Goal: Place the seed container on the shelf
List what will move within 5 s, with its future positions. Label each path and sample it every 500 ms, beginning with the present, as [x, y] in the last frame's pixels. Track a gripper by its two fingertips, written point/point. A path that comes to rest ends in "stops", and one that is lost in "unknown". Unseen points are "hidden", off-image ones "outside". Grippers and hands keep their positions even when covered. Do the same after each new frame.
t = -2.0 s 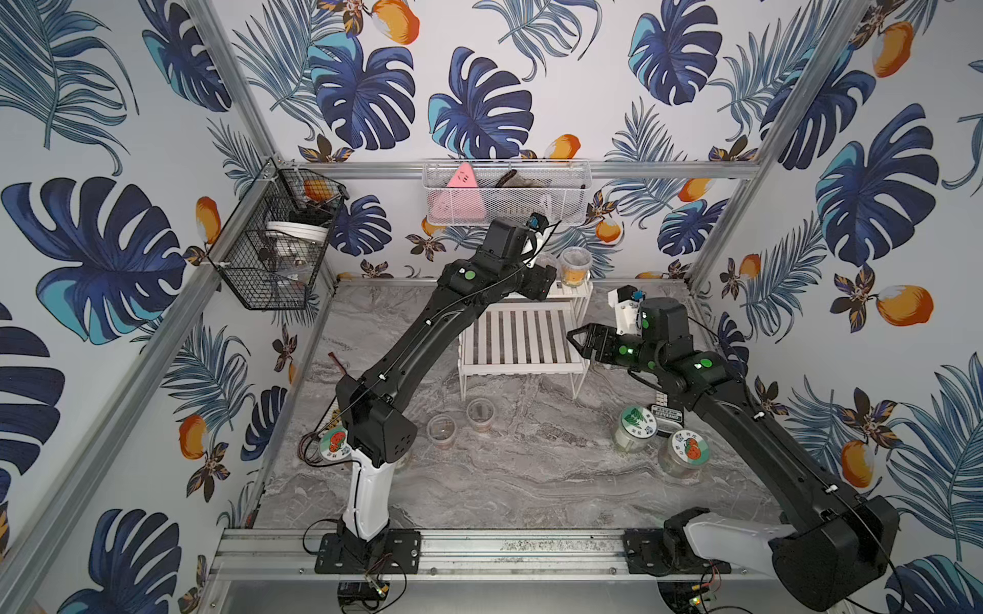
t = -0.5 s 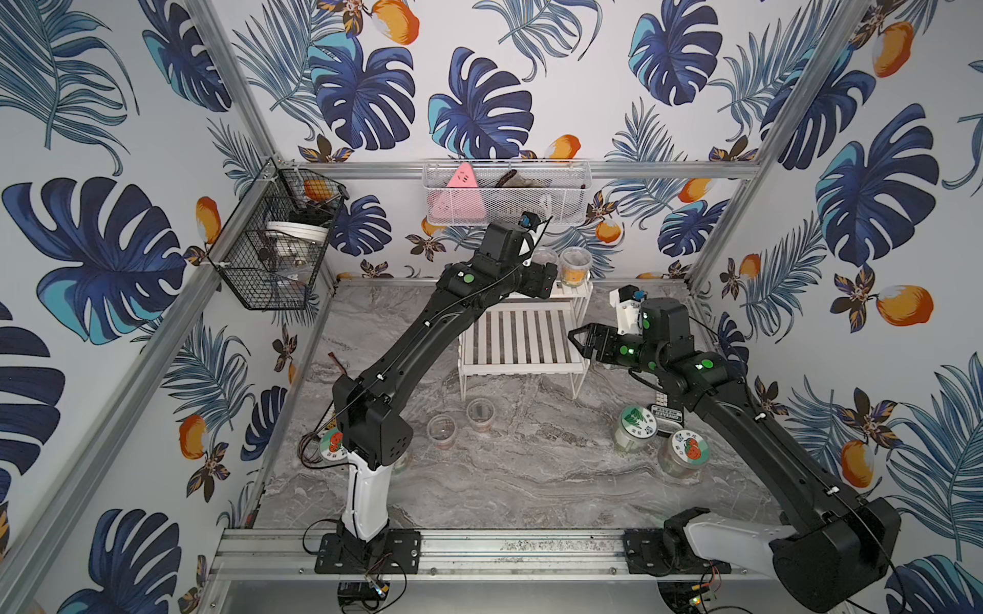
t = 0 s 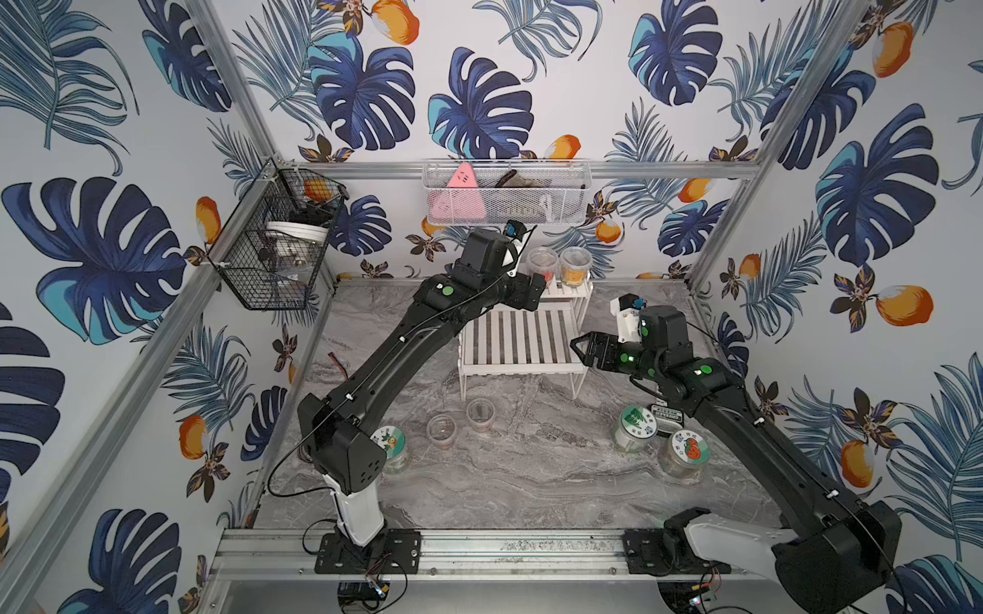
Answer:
robot's left gripper: [507, 271]/[544, 284] [486, 311]/[522, 325] [457, 374]/[493, 385] [441, 411]/[479, 417] [460, 412]/[497, 422] [463, 411]/[500, 419] [467, 412]/[502, 420] stops
robot's right gripper: [571, 343]/[599, 348] [565, 361]/[589, 364] [532, 395]/[557, 390] [514, 418]/[542, 411] [522, 418]/[552, 416] [523, 418]/[554, 418] [524, 417]/[555, 417] stops

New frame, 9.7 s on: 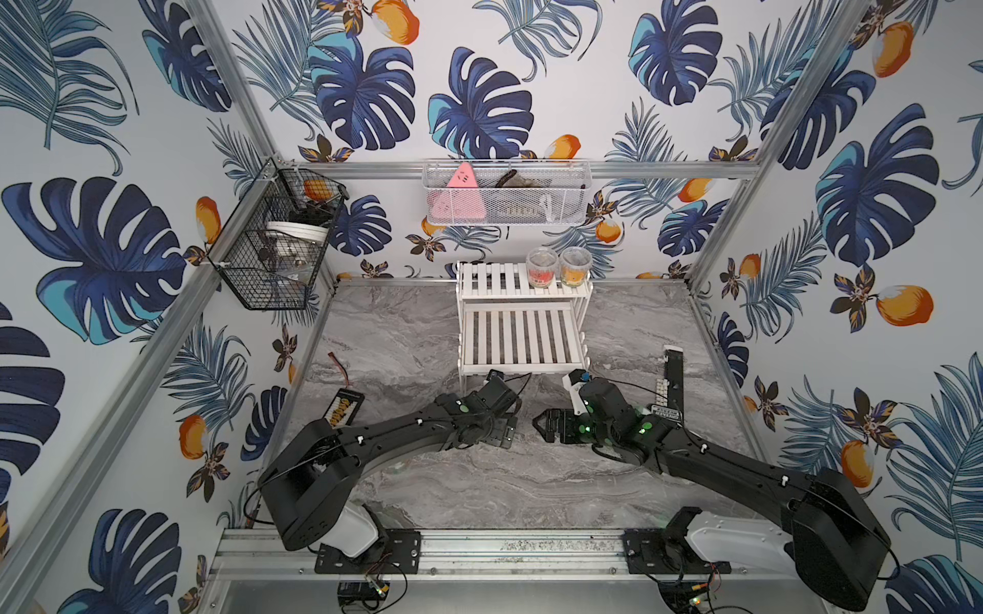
robot's left gripper: [472, 418]/[508, 430] [471, 419]/[507, 431] [471, 421]/[507, 433] [473, 423]/[505, 433] [475, 418]/[507, 427] [478, 420]/[508, 430] [489, 425]/[519, 437] [491, 427]/[521, 439] [491, 418]/[527, 431] stops
robot's right gripper: [534, 423]/[566, 423] [535, 423]/[567, 423] [534, 422]/[566, 422] [534, 420]/[566, 421] [534, 419]/[566, 419] [538, 416]/[570, 415] [549, 420]/[583, 419] stops

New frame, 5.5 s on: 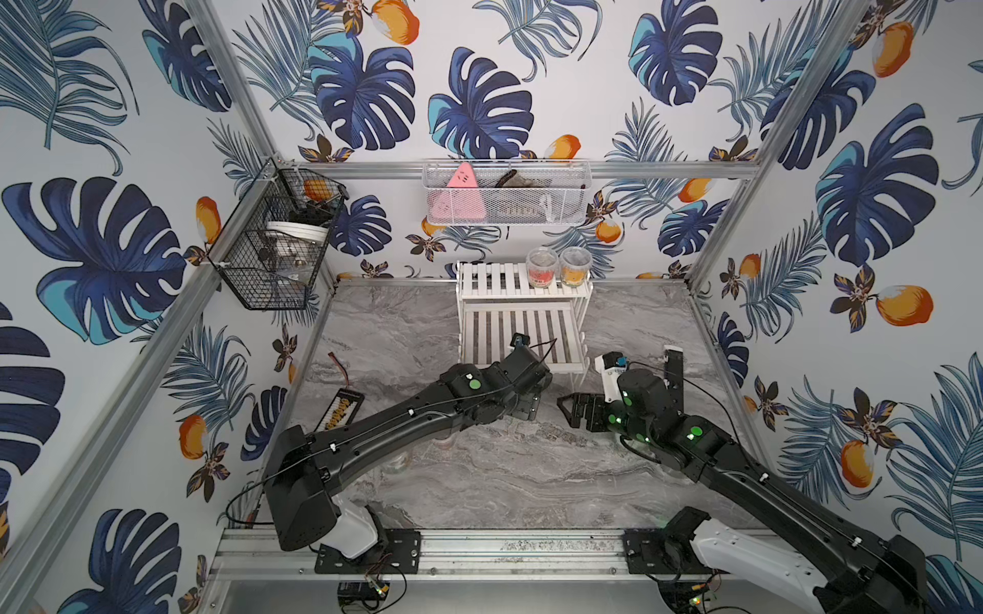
robot's left gripper: [501, 387]/[533, 398] [490, 319]/[525, 326] [484, 272]/[517, 276] [486, 270]/[518, 275] stops
robot's right gripper: [558, 401]/[592, 402] [558, 365]/[593, 362] [543, 347]/[578, 342] stops

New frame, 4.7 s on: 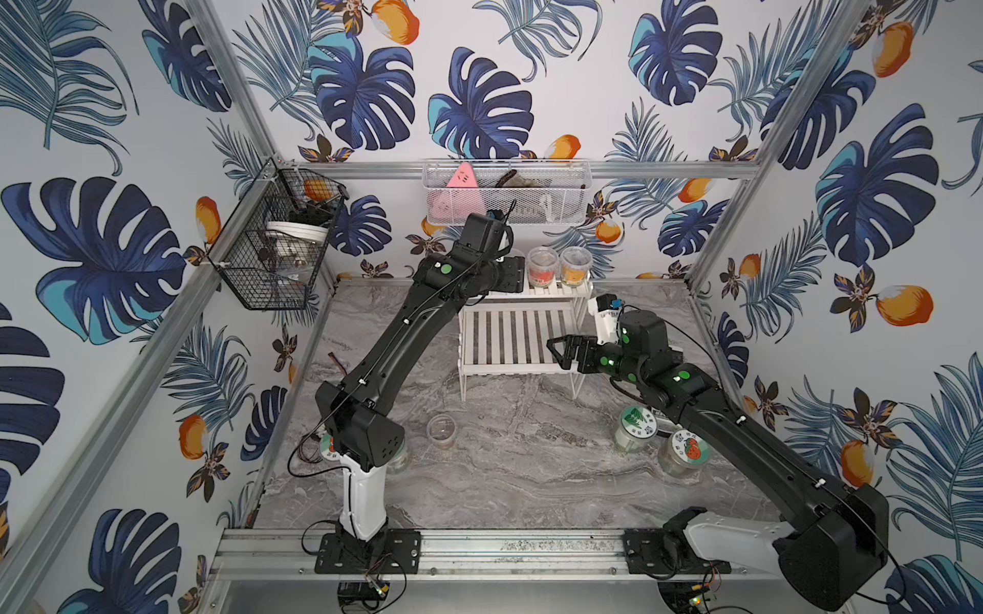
robot's left gripper: [493, 269]/[523, 272] [485, 269]/[522, 272] [435, 335]/[474, 340] [406, 416]/[446, 414] [420, 421]/[458, 423] [426, 428]/[462, 431] [444, 435]/[479, 439] stops
robot's right gripper: [548, 343]/[580, 343] [550, 343]/[581, 343] [534, 377]/[558, 371] [510, 418]/[535, 408] [508, 421]/[535, 414] [506, 420]/[534, 412] [510, 420]/[539, 412] [518, 425]/[548, 418] [517, 426]/[548, 420] [517, 427]/[547, 421] [513, 437]/[542, 431]

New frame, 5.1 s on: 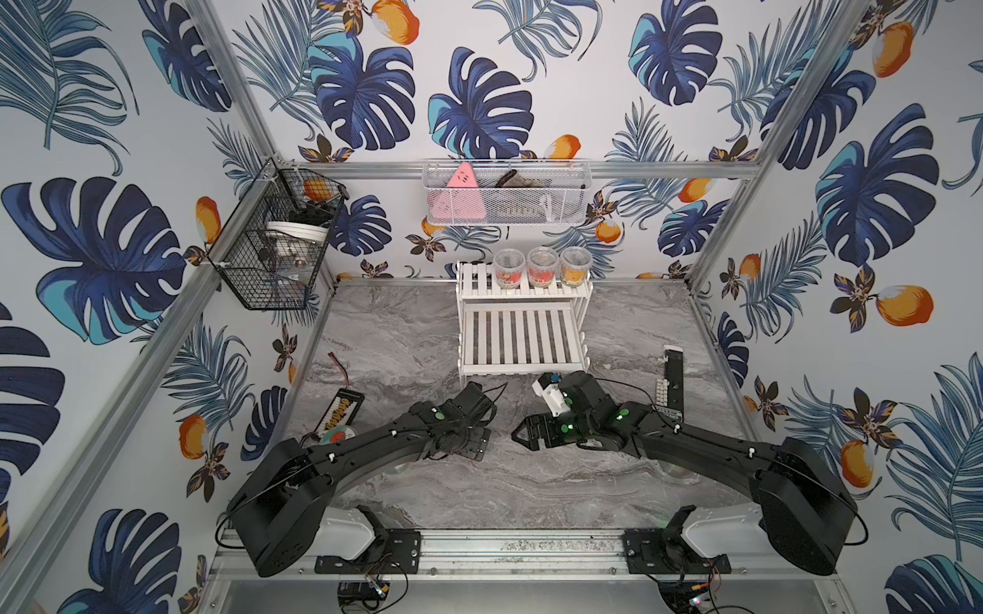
robot's left gripper: [451, 433]/[481, 444] [452, 432]/[483, 443] [455, 423]/[485, 433] [462, 389]/[493, 399] [461, 342]/[494, 351] [458, 308]/[491, 317] [455, 284]/[488, 291] [455, 270]/[488, 277] stops
robot's right gripper: [512, 437]/[541, 431] [512, 436]/[541, 430] [512, 431]/[541, 426] [520, 403]/[551, 396] [518, 385]/[549, 376] [509, 370]/[540, 360] [504, 365]/[535, 355] [501, 357]/[533, 350] [501, 343]/[535, 337] stops

